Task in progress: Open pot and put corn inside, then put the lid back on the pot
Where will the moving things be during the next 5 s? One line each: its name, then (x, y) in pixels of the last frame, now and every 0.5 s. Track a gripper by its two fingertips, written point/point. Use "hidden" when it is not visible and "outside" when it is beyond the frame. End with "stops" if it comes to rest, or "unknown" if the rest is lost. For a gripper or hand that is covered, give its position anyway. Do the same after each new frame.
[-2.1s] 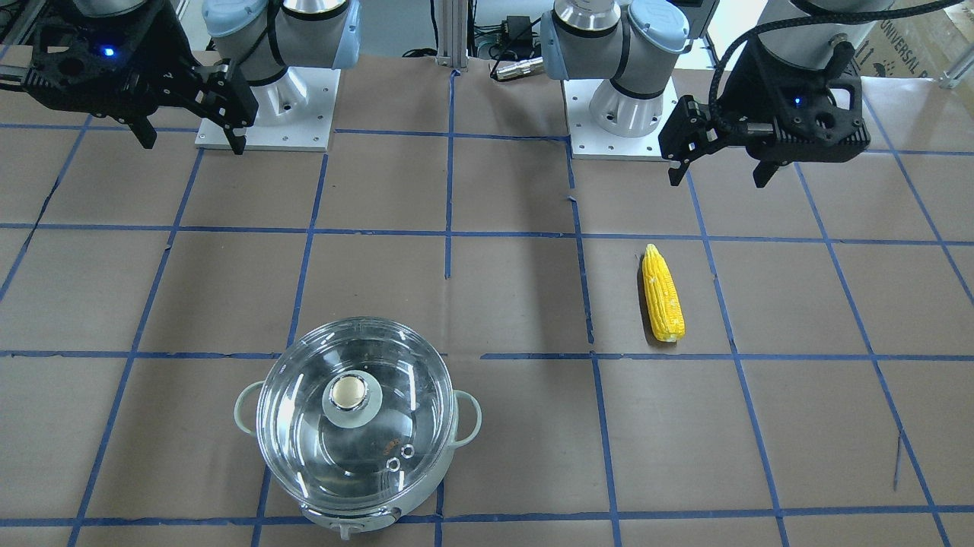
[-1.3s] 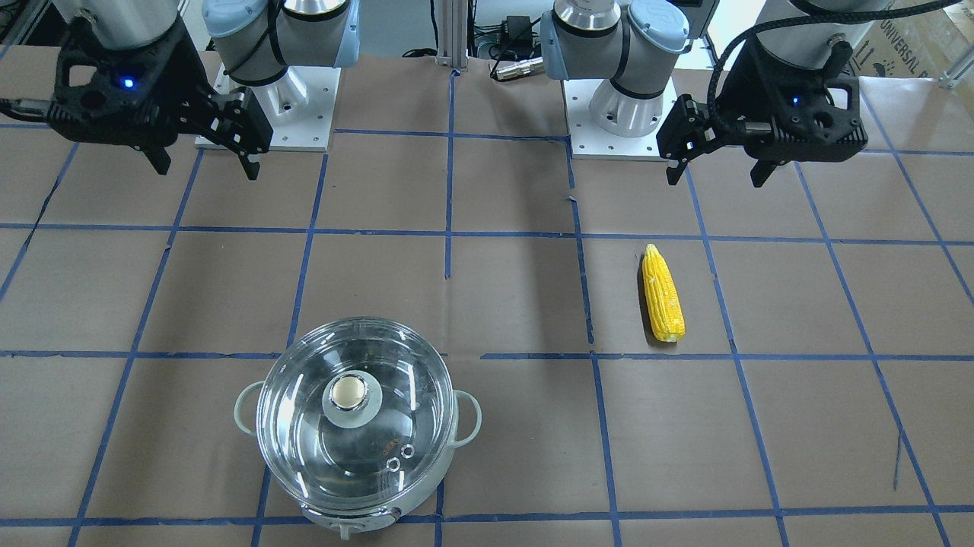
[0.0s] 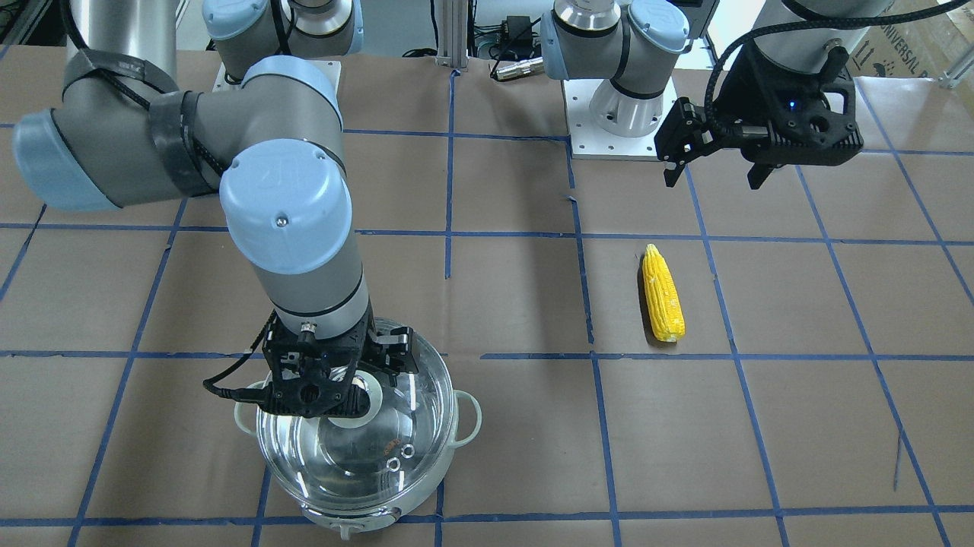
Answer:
glass pot lid: (356, 415) (356, 415) (356, 415) (356, 415) (356, 415) (348, 399) (304, 314) (259, 229) (243, 191) (230, 158) (219, 131)
robot's left gripper: (748, 184)/(671, 182) (747, 184)/(671, 182) (747, 184)/(670, 182) (745, 184)/(669, 182) (746, 181)/(669, 178) (739, 189)/(665, 186) (720, 235)/(656, 231) (706, 268)/(650, 264) (691, 292)/(639, 286) (688, 309)/(638, 302) (685, 309)/(640, 304)
robot's right gripper: (391, 378)/(315, 376) (387, 393)/(313, 392) (385, 396)/(315, 397) (374, 398)/(324, 399) (370, 399)/(328, 400) (373, 398)/(332, 399) (344, 363)/(298, 365) (274, 214)/(223, 215) (256, 133)/(204, 133) (247, 90)/(194, 89) (228, 105)/(180, 103)

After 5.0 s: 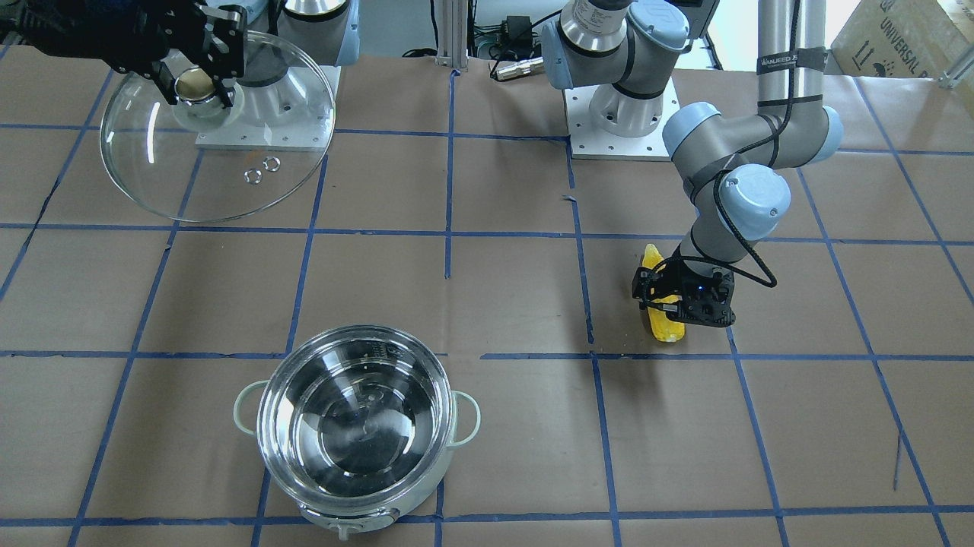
glass pot lid: (218, 128) (232, 170) (232, 177) (231, 179) (231, 180) (231, 181) (231, 182) (230, 182) (231, 191) (234, 216) (269, 287)
yellow corn cob: (662, 295) (662, 295) (656, 292) (595, 322) (514, 363) (454, 391) (418, 406) (382, 420) (358, 430) stops
robot's left gripper: (685, 310)/(640, 304) (674, 308)/(650, 305) (667, 303)/(653, 302) (629, 313)/(612, 313) (540, 353)/(522, 352) (435, 412)/(418, 411) (399, 431)/(383, 430) (401, 437)/(370, 435) (433, 433)/(359, 429) (540, 411)/(460, 407) (676, 280)/(599, 280)
robot's right gripper: (227, 101)/(178, 99) (243, 151)/(200, 149) (242, 159)/(200, 156) (240, 150)/(197, 148) (242, 156)/(198, 153) (242, 159)/(198, 157) (242, 160)/(198, 158) (241, 161)/(197, 158) (240, 161)/(197, 158) (245, 191)/(201, 189) (284, 255)/(241, 255)

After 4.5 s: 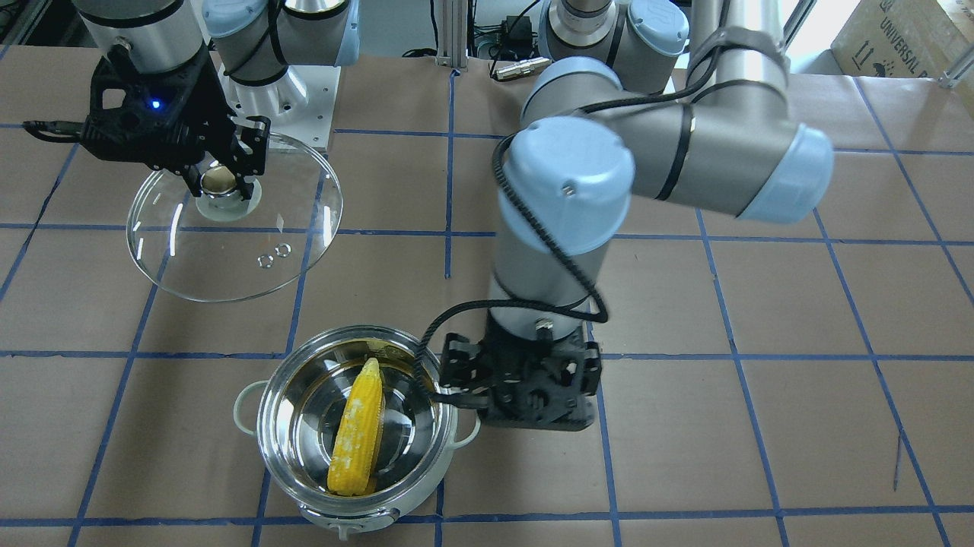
glass pot lid: (234, 217) (271, 292) (308, 366) (335, 405) (352, 422) stops
robot's left gripper: (551, 405)/(471, 401) (681, 270)/(605, 270) (716, 176)/(642, 181) (721, 183)/(646, 185) (720, 167)/(645, 167) stops
robot's right gripper: (247, 195)/(203, 193) (288, 259)/(244, 260) (324, 344)/(278, 346) (361, 393)/(318, 398) (371, 409)/(329, 414) (372, 407)/(330, 412) (371, 403)/(330, 408) (371, 397)/(331, 402) (372, 396)/(331, 401) (371, 396)/(303, 403) (294, 307)/(202, 309)

